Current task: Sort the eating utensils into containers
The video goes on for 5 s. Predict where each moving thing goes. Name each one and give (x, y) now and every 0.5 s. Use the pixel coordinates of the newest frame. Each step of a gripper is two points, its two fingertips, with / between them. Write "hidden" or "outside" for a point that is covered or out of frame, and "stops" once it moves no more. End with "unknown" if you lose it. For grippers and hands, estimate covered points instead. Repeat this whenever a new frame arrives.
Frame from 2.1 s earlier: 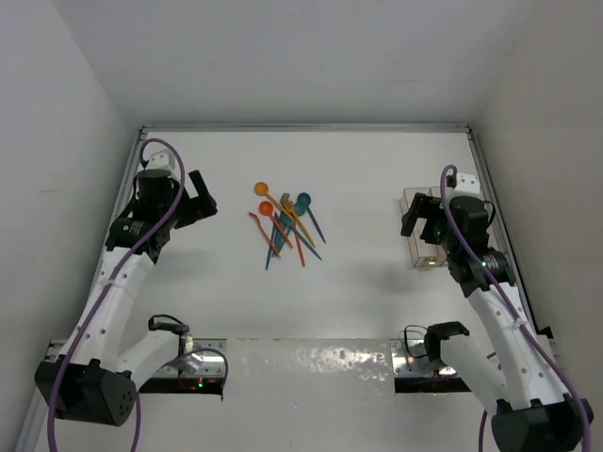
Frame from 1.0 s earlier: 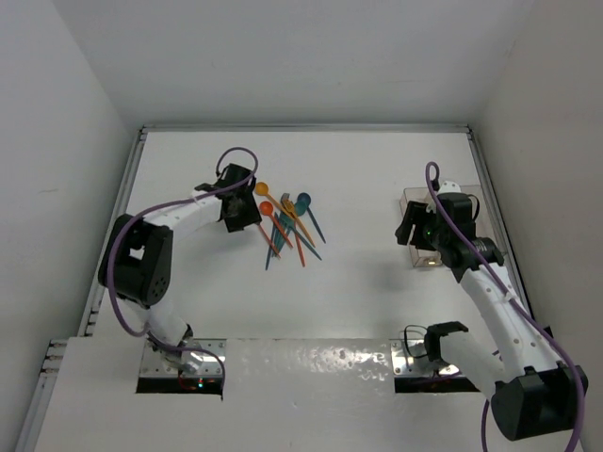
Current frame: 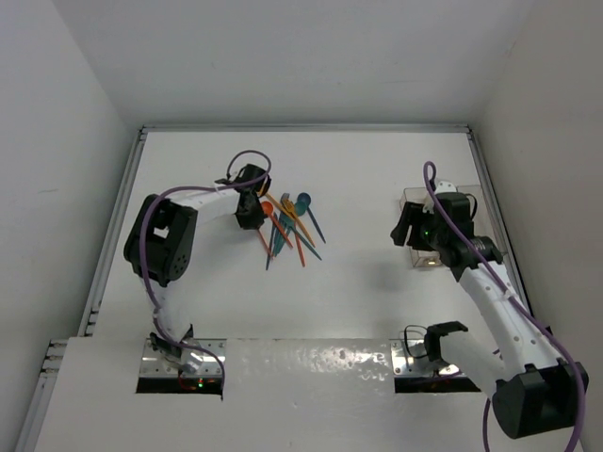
orange fork: (261, 234) (287, 205) (307, 205) (319, 207) (360, 203) hidden hidden hidden (474, 225) stops
robot's left gripper: (257, 227)/(258, 226) (290, 186)/(292, 186) (308, 196)/(310, 196) (304, 203)/(309, 202) (264, 223)/(291, 219) (243, 228)/(274, 228) (242, 229)/(274, 230) (244, 229)/(275, 231) (245, 229)/(276, 230) (247, 232)/(277, 232) (225, 234)/(254, 227)
robot's right gripper: (392, 233)/(414, 236) (340, 231)/(361, 228) (306, 225)/(321, 221) (310, 225)/(311, 225) (388, 216)/(390, 215) (477, 214)/(479, 214) (483, 221)/(484, 221) (479, 225)/(481, 224) (477, 227)/(484, 225) (453, 192)/(464, 190) (349, 203)/(358, 198)

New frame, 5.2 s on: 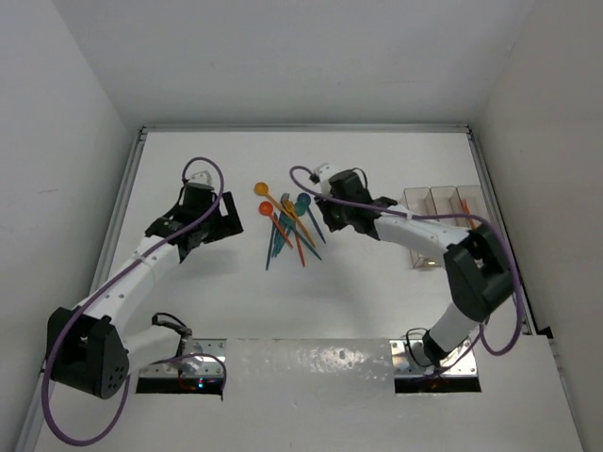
teal fork: (301, 236) (301, 236) (301, 236) (302, 237) (303, 237) (330, 227) (387, 205) (432, 188) hidden hidden (469, 225)
robot's right gripper: (326, 219)/(332, 215) (297, 229)/(301, 225) (296, 237)/(300, 233) (298, 241)/(302, 237) (299, 240)/(302, 237) (302, 237)/(302, 237) (339, 191)/(340, 190) (451, 184)/(452, 184) (485, 212)/(486, 212) (480, 218)/(481, 218) (471, 217)/(480, 215)

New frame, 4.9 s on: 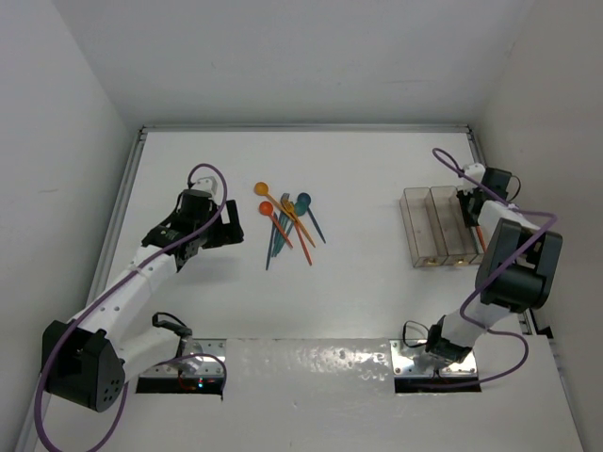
yellow fork: (299, 221) (299, 221) (299, 221) (299, 221) (301, 212) (316, 190) (384, 164) hidden hidden hidden (477, 229)
robot's left gripper: (211, 237)/(242, 232) (212, 236)/(242, 231) (210, 235)/(241, 230) (208, 235)/(239, 230) (208, 235)/(238, 230) (207, 234)/(238, 229) (207, 234)/(238, 229) (208, 236)/(238, 231) (208, 237)/(239, 232) (220, 230)/(244, 227) (269, 195)/(293, 196)
robot's right gripper: (470, 220)/(479, 218) (421, 176)/(430, 173) (325, 215)/(332, 211) (300, 221)/(305, 217) (302, 223)/(302, 223) (310, 194)/(310, 193) (429, 180)/(431, 180) (480, 208)/(481, 208) (479, 226)/(487, 224) (460, 188)/(473, 187) (426, 208)/(437, 210)

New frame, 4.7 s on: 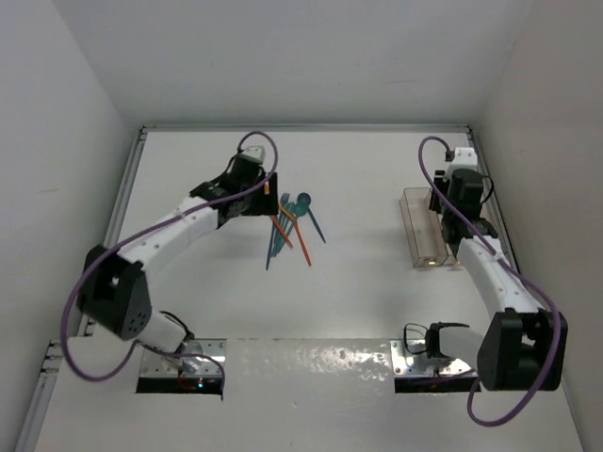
dark blue fork: (281, 221) (281, 221) (281, 221) (281, 221) (287, 194) (303, 185) (320, 192) (330, 196) (364, 191) hidden hidden
yellow spoon: (274, 201) (274, 201) (274, 201) (276, 201) (269, 202) (262, 201) stops
robot's left gripper: (249, 207)/(275, 207) (274, 195)/(295, 197) (281, 197)/(294, 198) (284, 197)/(289, 198) (284, 177)/(290, 177) (304, 154)/(308, 153) (323, 164)/(328, 162) (323, 166)/(327, 164) (296, 179)/(320, 173) (226, 199)/(258, 193) (215, 207)/(248, 202)
robot's right gripper: (438, 192)/(449, 193) (421, 217)/(432, 219) (416, 230)/(427, 232) (414, 233)/(424, 234) (408, 231)/(419, 232) (376, 206)/(388, 206) (327, 193)/(339, 190) (325, 196)/(326, 195) (360, 196)/(361, 196) (456, 198)/(457, 197) (480, 210)/(481, 210)

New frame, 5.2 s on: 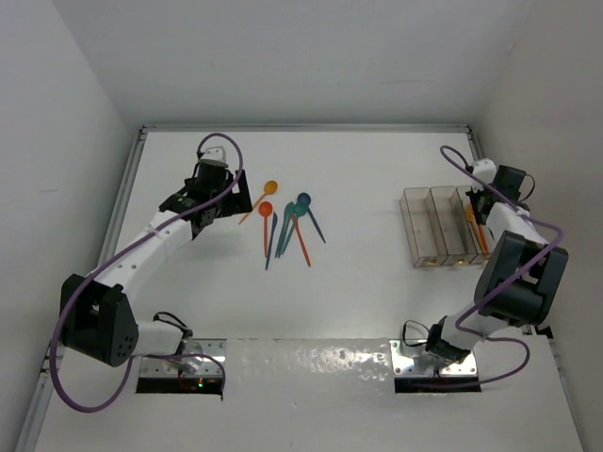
dark blue spoon: (311, 215) (311, 215) (311, 215) (311, 215) (311, 215) (317, 214) (370, 196) hidden (444, 227) hidden (444, 229)
robot's left gripper: (214, 207)/(247, 202) (215, 209)/(248, 204) (219, 209)/(250, 206) (217, 223)/(248, 219) stops
robot's right gripper: (483, 215)/(484, 215) (471, 221)/(482, 219) (401, 184)/(415, 181) (321, 215)/(335, 208) (306, 215)/(317, 210) (312, 216)/(313, 215) (365, 195)/(366, 194) (448, 213)/(449, 213) (448, 222)/(451, 221) (437, 186)/(452, 185) (335, 197)/(349, 195)

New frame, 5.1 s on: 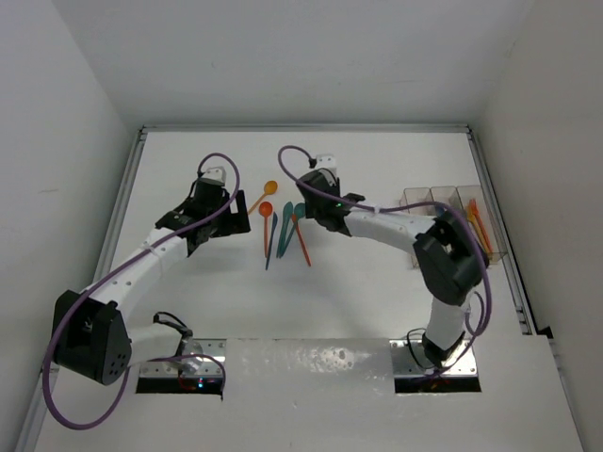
teal spoon: (293, 227) (293, 227) (293, 227) (294, 226) (292, 227) (294, 229) (312, 222) (391, 205) (456, 212) (456, 223) (453, 232)
robot's left gripper: (217, 227)/(248, 223) (215, 227)/(246, 223) (215, 228)/(247, 224) (216, 228)/(247, 224) (216, 229)/(247, 225) (216, 229)/(247, 225) (216, 229)/(247, 226) (217, 230)/(248, 226) (218, 230)/(249, 226) (219, 230)/(250, 227) (226, 216)/(248, 214)
robot's right gripper: (316, 204)/(330, 203) (299, 205)/(316, 206) (295, 210)/(310, 211) (305, 210)/(312, 211) (298, 210)/(306, 210) (295, 211)/(296, 212) (306, 201)/(307, 201) (398, 184)/(399, 184) (467, 188)/(468, 187) (451, 199)/(453, 199) (437, 180)/(451, 180)

